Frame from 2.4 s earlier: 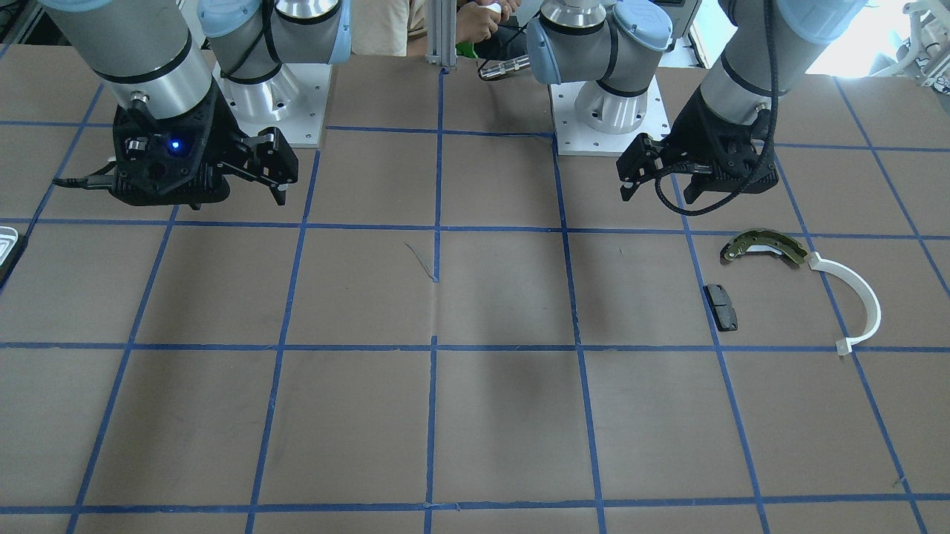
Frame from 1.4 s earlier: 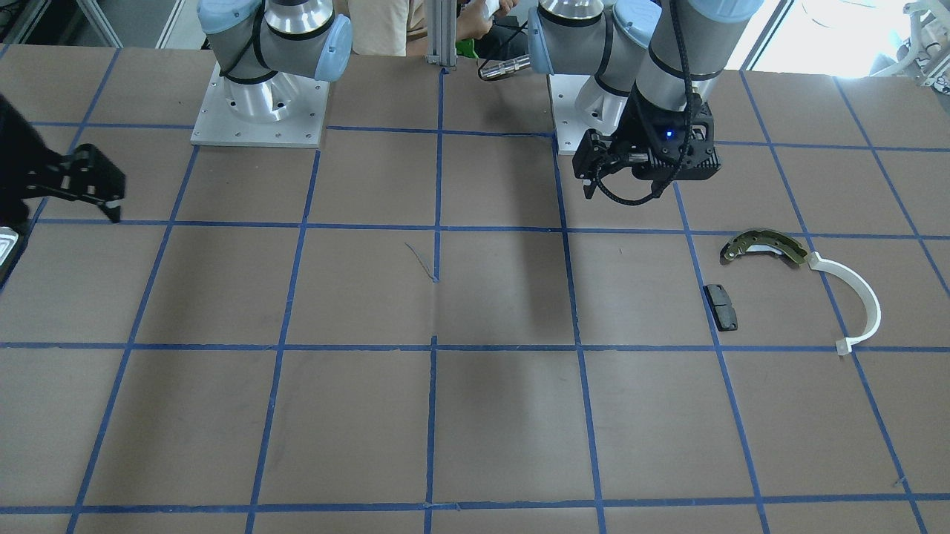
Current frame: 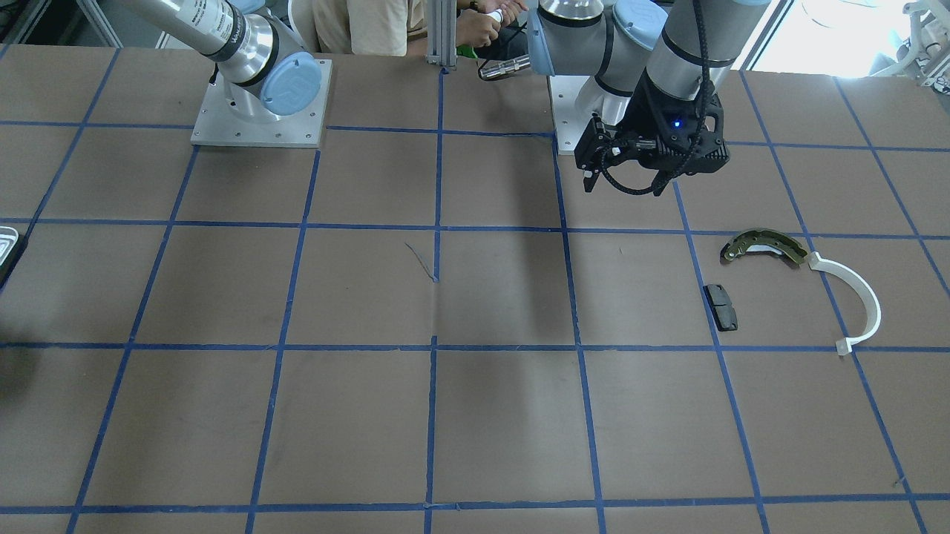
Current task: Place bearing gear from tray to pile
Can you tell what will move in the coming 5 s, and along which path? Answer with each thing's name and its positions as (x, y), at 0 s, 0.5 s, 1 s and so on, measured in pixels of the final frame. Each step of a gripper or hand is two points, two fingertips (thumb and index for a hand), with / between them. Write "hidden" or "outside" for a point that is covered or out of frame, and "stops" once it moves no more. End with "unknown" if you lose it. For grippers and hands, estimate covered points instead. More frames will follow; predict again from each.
robot's left gripper: (650, 193)/(588, 189) (649, 196)/(586, 191) (650, 199)/(588, 194) (651, 198)/(589, 193) (649, 200)/(588, 196) (651, 203)/(590, 199) (648, 203)/(587, 198) (650, 204)/(589, 200) (648, 204)/(588, 200) (653, 208)/(594, 205) (673, 213)/(617, 214)

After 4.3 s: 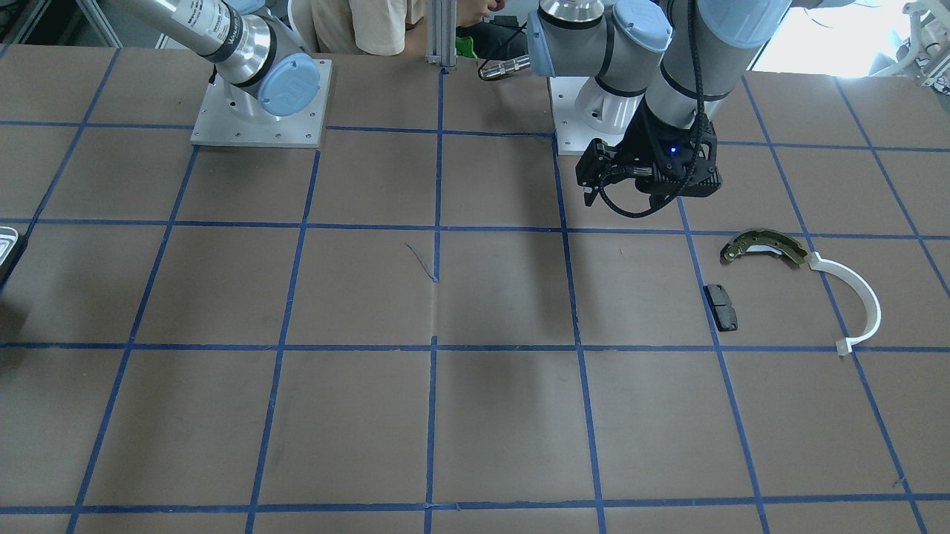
hand on the left: (490, 4)/(497, 13) outside outside outside outside outside (514, 30)/(524, 25) (510, 25)/(521, 26) (507, 21)/(518, 28) stops
robot's left gripper: (648, 207)/(589, 203) (671, 212)/(614, 213) (678, 209)/(621, 211) (690, 185)/(627, 186) (677, 174)/(612, 172) (682, 169)/(616, 168) (681, 174)/(616, 172) (677, 180)/(613, 179) (676, 186)/(612, 183) (678, 188)/(614, 184) (679, 196)/(615, 191)
robot's right gripper: outside outside outside outside outside outside outside (89, 289)/(71, 289) (286, 274)/(270, 272) (418, 260)/(405, 257) (456, 273)/(443, 270)

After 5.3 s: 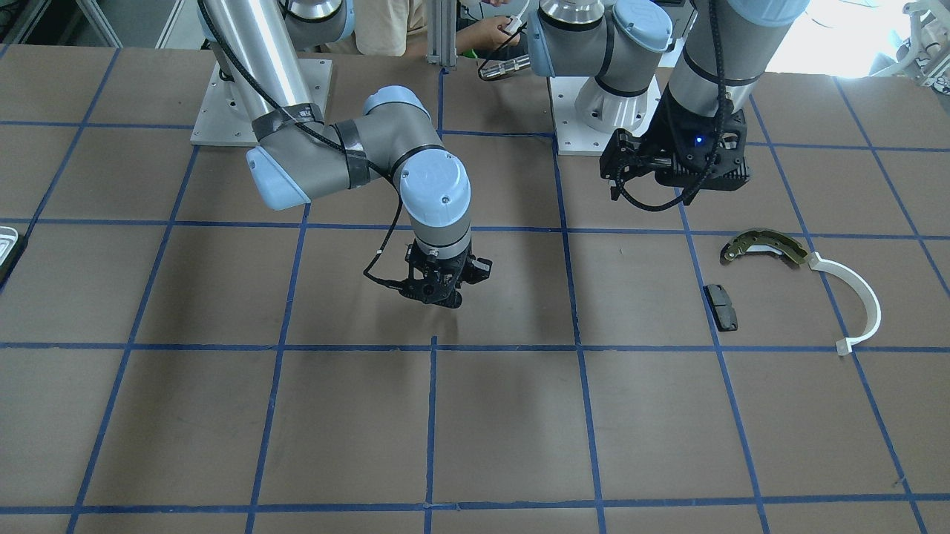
hand on the left: (503, 24)/(512, 34) (501, 28)/(511, 39) (496, 38)/(507, 47) (489, 49)/(501, 53) (498, 37)/(509, 37) (507, 26)/(517, 21) outside outside outside outside outside
robot's left gripper: (680, 202)/(615, 197) (678, 203)/(613, 199) (660, 207)/(597, 202) (593, 230)/(533, 224) (536, 265)/(481, 254) (501, 287)/(453, 273) (495, 291)/(453, 278) (486, 295)/(452, 284) (474, 290)/(467, 287) (518, 303)/(510, 300) (664, 317)/(655, 315)
robot's right gripper: (457, 281)/(444, 278) (378, 298)/(334, 290) (168, 312)/(102, 311) outside outside outside outside outside outside outside outside

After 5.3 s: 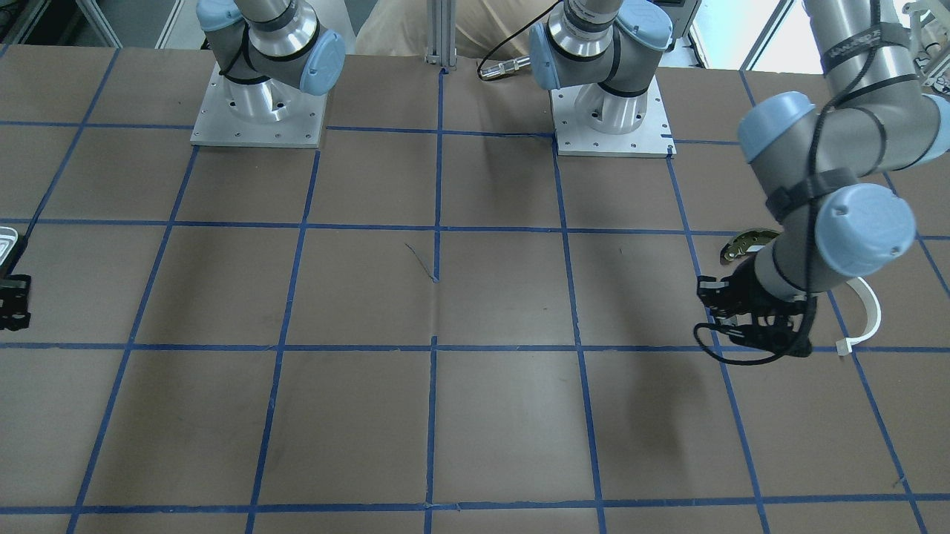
robot's left gripper: (740, 306)/(731, 304) (776, 297)/(768, 296) (779, 300)/(771, 298) (783, 294)/(755, 289) (806, 304)/(756, 293) (793, 316)/(738, 305) (681, 327)/(625, 320) (559, 322)/(504, 315) (499, 309)/(447, 301) (495, 301)/(448, 294) (489, 300)/(450, 295)
robot's right gripper: (50, 326)/(31, 327) (210, 321)/(192, 322) (385, 287)/(370, 287) (462, 280)/(449, 278) (469, 285)/(455, 284) (453, 302)/(403, 298) (349, 312)/(288, 315) (292, 303)/(220, 308) (281, 276)/(206, 278) (283, 270)/(208, 271) (284, 271)/(209, 272)

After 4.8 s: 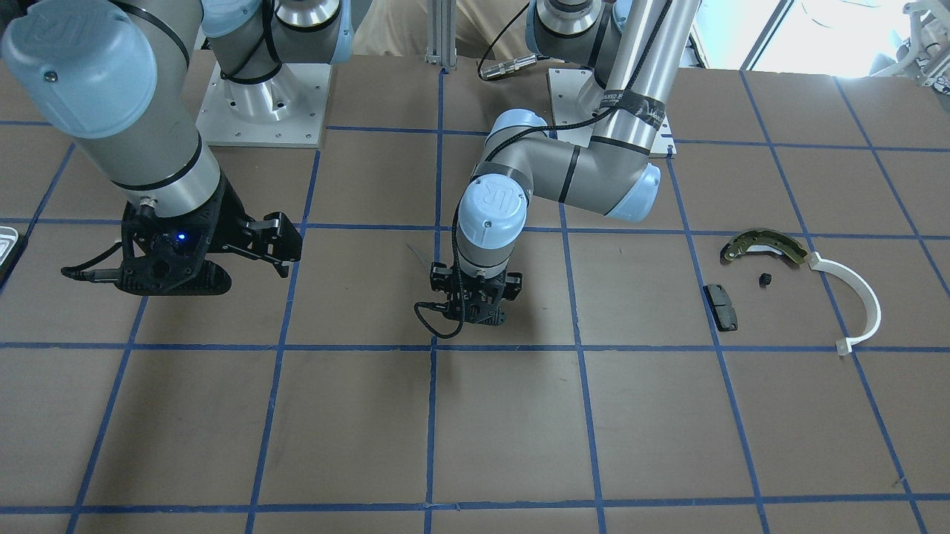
robot's left gripper: (492, 300)/(449, 295) (487, 301)/(451, 296) (476, 306)/(463, 304) (534, 324)/(519, 323) (699, 335)/(685, 333) (783, 307)/(770, 305) (792, 291)/(781, 288) (795, 290)/(784, 287) (787, 286)/(776, 283) (799, 288)/(768, 279) (827, 295)/(779, 280)

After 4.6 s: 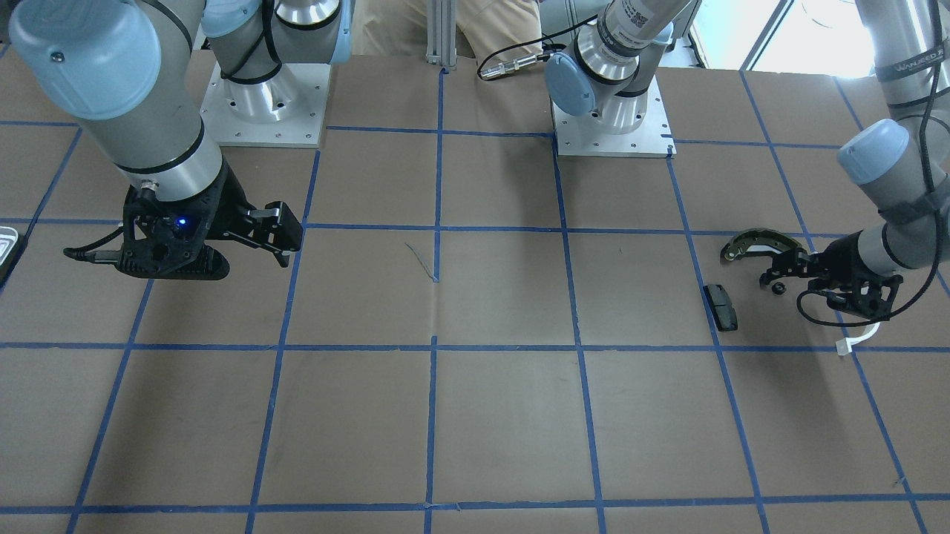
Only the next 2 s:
robot's left gripper: (805, 288)/(769, 277) (829, 299)/(778, 283) (793, 278)/(732, 263) (720, 219)/(654, 207) (667, 181)/(602, 168)

